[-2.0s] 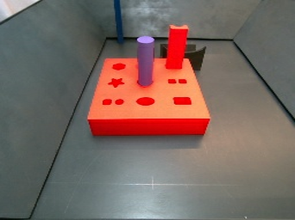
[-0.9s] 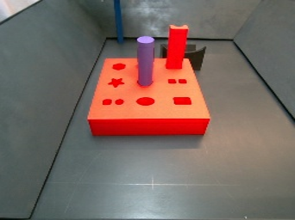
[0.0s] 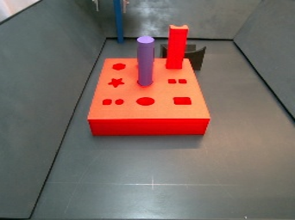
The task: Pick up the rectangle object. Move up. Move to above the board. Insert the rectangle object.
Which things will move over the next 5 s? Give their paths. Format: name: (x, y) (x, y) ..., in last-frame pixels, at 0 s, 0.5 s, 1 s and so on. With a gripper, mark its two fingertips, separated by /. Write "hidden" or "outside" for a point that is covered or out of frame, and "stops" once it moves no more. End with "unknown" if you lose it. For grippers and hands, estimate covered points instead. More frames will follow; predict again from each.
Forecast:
blue rectangular peg: (118, 20) (118, 20) (118, 20) (118, 20) (118, 21) (119, 17) (118, 8) (122, 0) (125, 0) (129, 0) (132, 0)
gripper: (124, 12)/(101, 11) (125, 11)/(102, 11) (129, 12)/(106, 12) (124, 13)/(113, 13) (125, 13)/(114, 13) (127, 12)/(116, 12) outside outside outside outside outside

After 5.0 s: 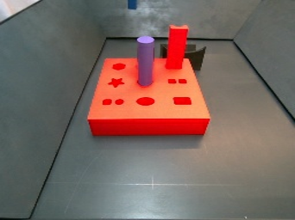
blue rectangular peg: (132, 0) (134, 0) (139, 0) (150, 0) (165, 0) (172, 0) (169, 0) (186, 12) (199, 29) (192, 48) (189, 59)
gripper: outside outside outside outside outside outside outside outside (213, 12)/(206, 5) (205, 44)/(200, 35) (201, 57)/(195, 47)

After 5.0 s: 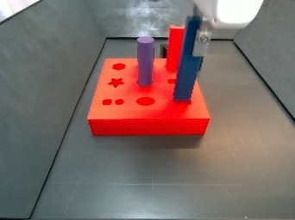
blue rectangular peg: (189, 59) (188, 65) (192, 65) (195, 66) (186, 66) (191, 65) (196, 64) (189, 68) (187, 68) (192, 68) (181, 71)
gripper: (201, 57)/(195, 47) (199, 62)/(194, 52) (208, 64)/(202, 55) (212, 66)/(206, 56) (203, 64)/(198, 55) (204, 66)/(200, 56) (213, 63)/(209, 53) (201, 64)/(197, 55) (198, 63)/(193, 54) (208, 64)/(203, 55) (186, 70)/(183, 60)

